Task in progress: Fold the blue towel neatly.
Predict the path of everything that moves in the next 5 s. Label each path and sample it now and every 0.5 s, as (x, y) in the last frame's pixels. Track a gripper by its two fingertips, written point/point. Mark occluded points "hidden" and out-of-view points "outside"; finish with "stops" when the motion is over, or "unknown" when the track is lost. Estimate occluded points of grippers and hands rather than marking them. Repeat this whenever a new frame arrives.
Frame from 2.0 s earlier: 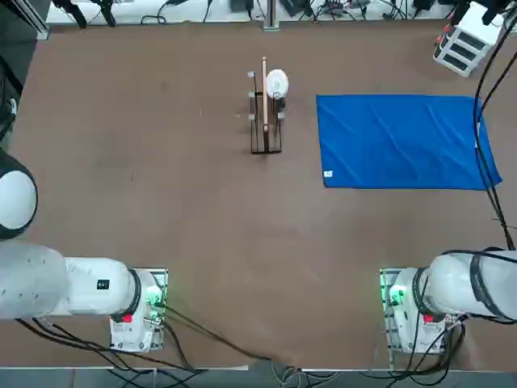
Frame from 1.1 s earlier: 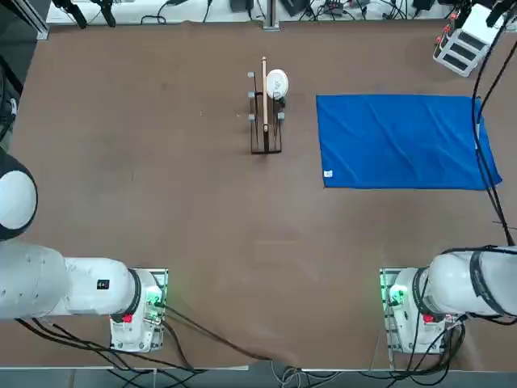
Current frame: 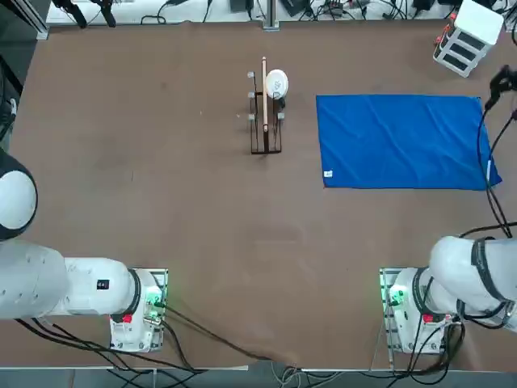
right gripper: (487, 109)/(514, 119) (492, 142)/(515, 153) (490, 162)/(510, 174) (487, 169)/(506, 179) (488, 172)/(506, 181) (496, 170)/(514, 179) (490, 176)/(507, 186) (490, 178)/(507, 187) (491, 180)/(505, 188) (494, 182)/(502, 187) (494, 180)/(498, 181)

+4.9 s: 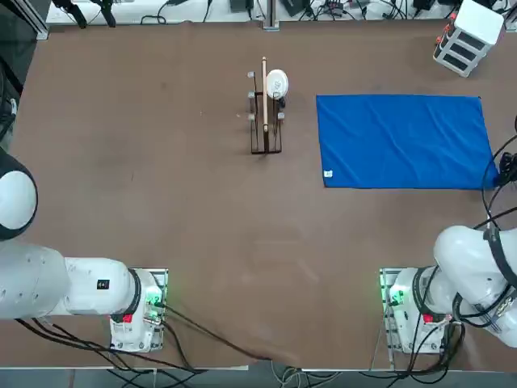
blue towel: (406, 142) (402, 141) (399, 141) (394, 140) (384, 141) (380, 141) (376, 141) (372, 141) (369, 142) stops
right gripper: (496, 184)/(499, 186) (489, 165)/(492, 167) (482, 146)/(486, 148) (469, 131)/(473, 133) (438, 132)/(441, 133) (411, 140)/(415, 140) (393, 142)/(396, 143) (379, 145)/(382, 146) (366, 152)/(369, 153) (358, 156)/(361, 156) (351, 159)/(355, 159)

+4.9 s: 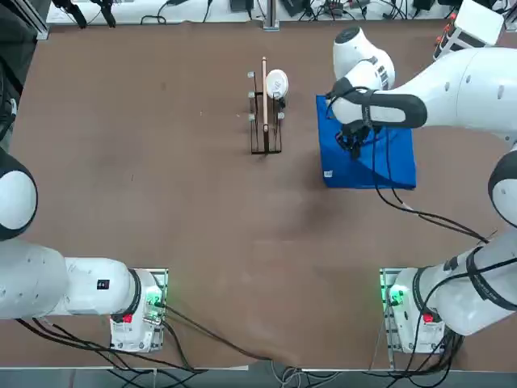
right gripper: (353, 158)/(356, 158) (346, 161)/(349, 161) (339, 164)/(343, 164) (335, 166)/(338, 166) (331, 168)/(334, 168) (328, 171)/(331, 171) (326, 174)/(329, 174) (324, 177)/(327, 176) (324, 180)/(327, 179) (323, 182)/(328, 181) (319, 178)/(330, 176)

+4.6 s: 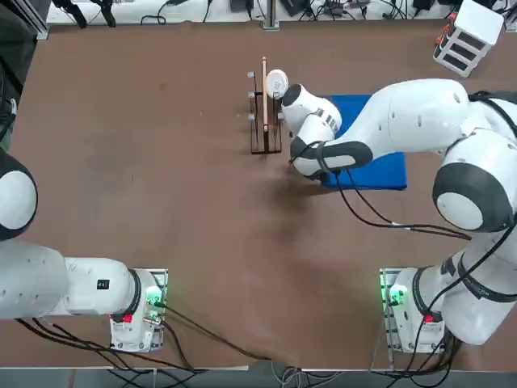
right gripper: (322, 183)/(329, 181) (318, 177)/(331, 174) (315, 171)/(333, 166) (319, 150)/(342, 143) (334, 129)/(355, 124) (349, 125)/(367, 123) (364, 120)/(379, 121) (364, 124)/(378, 122) (365, 125)/(379, 123) (368, 127)/(381, 124) (368, 130)/(382, 127)

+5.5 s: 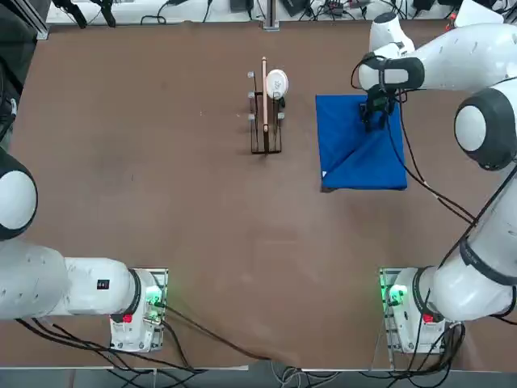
right gripper: (368, 132)/(382, 129) (369, 133)/(380, 129) (369, 130)/(379, 127) (369, 129)/(379, 125) (370, 130)/(378, 127) (370, 129)/(376, 127) (370, 126)/(373, 126) (366, 117)/(369, 117) (356, 108)/(359, 107) (347, 105)/(350, 104) (337, 102)/(340, 102)

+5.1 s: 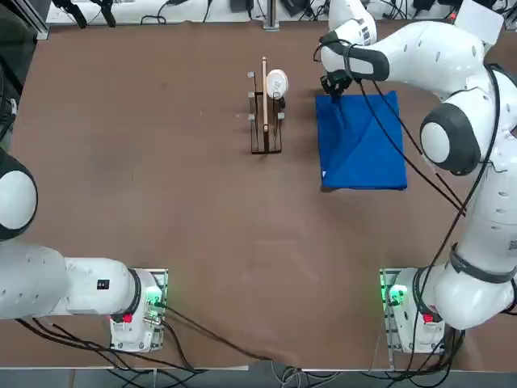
right gripper: (334, 102)/(338, 101) (330, 101)/(333, 100) (325, 100)/(329, 99) (322, 98)/(325, 97) (320, 97)/(324, 96) (319, 95)/(322, 94) (317, 94)/(321, 93) (309, 96)/(326, 91) (312, 92)/(331, 86) (331, 69)/(353, 63) (369, 45)/(392, 38)

